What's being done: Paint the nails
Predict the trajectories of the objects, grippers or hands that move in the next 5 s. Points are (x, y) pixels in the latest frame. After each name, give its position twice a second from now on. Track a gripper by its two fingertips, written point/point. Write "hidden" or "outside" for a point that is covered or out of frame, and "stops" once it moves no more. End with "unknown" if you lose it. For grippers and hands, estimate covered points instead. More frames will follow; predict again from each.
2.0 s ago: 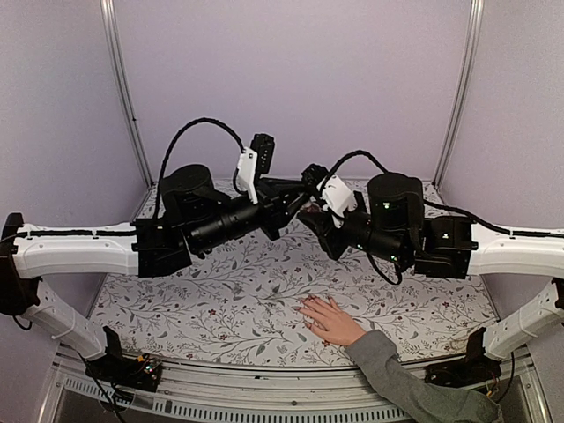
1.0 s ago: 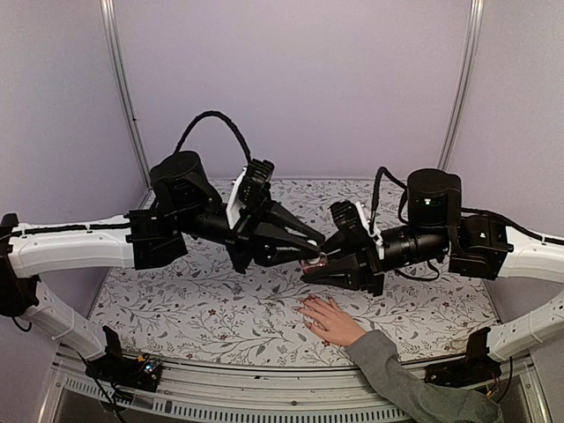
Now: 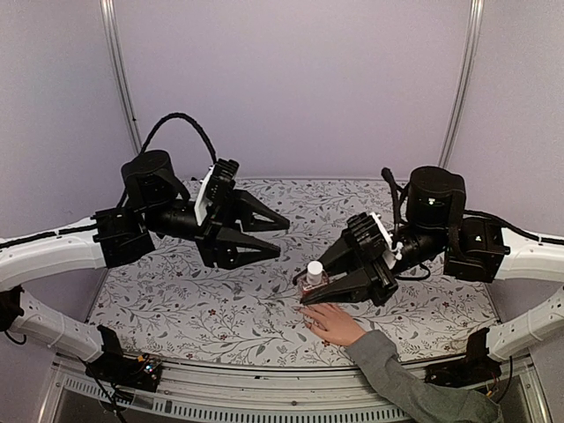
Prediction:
nail polish bottle with white cap: (314, 278) (306, 208) (308, 203) (310, 212) (310, 225) (311, 248) (313, 283) (313, 277) (308, 206) (309, 199) (306, 204)
robot's left gripper: (288, 226)/(278, 253) (272, 194)/(278, 215) (298, 188)/(312, 201) (306, 188)/(311, 192) (311, 198)/(313, 203) (313, 237)/(311, 244) (317, 273)/(312, 280) (296, 247)/(288, 267) (262, 191)/(267, 212) (293, 178)/(307, 192) (309, 191)/(313, 194)
robot's right gripper: (301, 295)/(295, 282) (295, 221)/(300, 212) (300, 212)/(305, 205) (301, 213)/(307, 205) (300, 224)/(304, 216) (300, 270)/(299, 259) (305, 308)/(299, 297) (307, 308)/(300, 296) (298, 216)/(302, 207) stops

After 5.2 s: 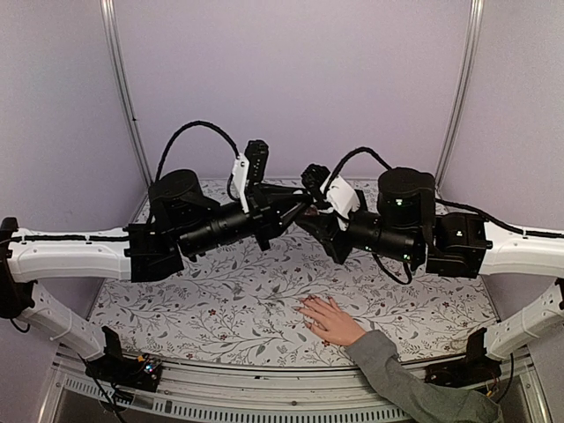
nail polish bottle with white cap: (305, 206) (304, 232) (304, 264) (301, 274) (300, 218) (300, 214) (299, 226) (300, 257) (306, 277) (313, 260) (307, 238)
robot's left gripper: (307, 194)/(310, 197) (311, 220)/(310, 227) (310, 256)/(306, 264) (296, 241)/(287, 264) (278, 201)/(280, 220) (296, 199)/(298, 202) (297, 210)/(297, 214) (298, 245)/(295, 252) (304, 270)/(299, 276) (266, 215)/(257, 240) (286, 208)/(285, 234)
robot's right gripper: (296, 219)/(301, 212) (295, 251)/(296, 241) (296, 287)/(293, 276) (293, 291)/(290, 279) (291, 230)/(295, 221) (290, 222)/(295, 214) (290, 238)/(293, 228) (292, 279)/(290, 268) (297, 305)/(291, 294) (310, 272)/(306, 259) (296, 251)/(296, 241)

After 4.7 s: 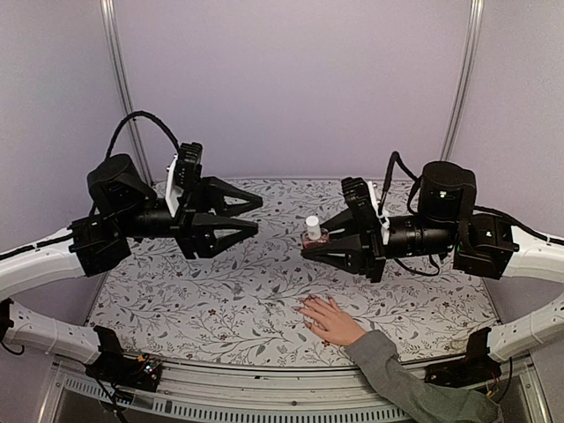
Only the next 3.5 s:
nail polish bottle with white cap: (315, 234) (303, 241) (298, 239) (271, 217) (267, 226) (272, 244) (275, 249) (276, 250)
robot's left gripper: (261, 202)/(257, 228) (300, 220)/(301, 242) (305, 235)/(305, 241) (265, 197)/(267, 200) (265, 220)/(268, 222) (272, 236)/(275, 238) (274, 241)/(278, 243) (269, 244)/(279, 249)
robot's right gripper: (303, 250)/(303, 239) (294, 257)/(294, 248) (295, 260)/(295, 247) (318, 254)/(330, 217) (331, 247)/(347, 215) stops

